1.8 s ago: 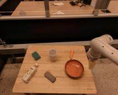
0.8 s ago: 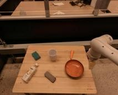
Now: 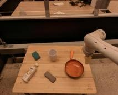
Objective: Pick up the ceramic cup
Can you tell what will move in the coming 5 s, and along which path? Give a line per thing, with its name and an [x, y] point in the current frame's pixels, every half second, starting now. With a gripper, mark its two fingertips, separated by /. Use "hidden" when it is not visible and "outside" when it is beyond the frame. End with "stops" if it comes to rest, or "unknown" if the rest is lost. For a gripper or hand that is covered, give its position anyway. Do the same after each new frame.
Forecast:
robot's right gripper: [87, 64]/[83, 51] [83, 60]/[78, 48] [81, 58]/[75, 46] [77, 55]/[71, 44] [73, 53]/[67, 43] [69, 53]/[62, 43] [66, 54]/[59, 45] [63, 56]/[56, 47] [62, 57]/[54, 49] [61, 58]/[53, 50] [60, 58]/[53, 51]

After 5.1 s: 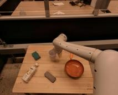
pale grey cup: [53, 55] [53, 55] [52, 54] [52, 53] [52, 52] [51, 52] [51, 51] [51, 51] [50, 51] stops
robot's right gripper: [60, 58]/[53, 51] [59, 57]/[54, 52] [57, 55]/[54, 53] [55, 54]/[54, 53] [55, 53]/[54, 52] [55, 52]/[54, 51] [54, 52]/[53, 51] stops

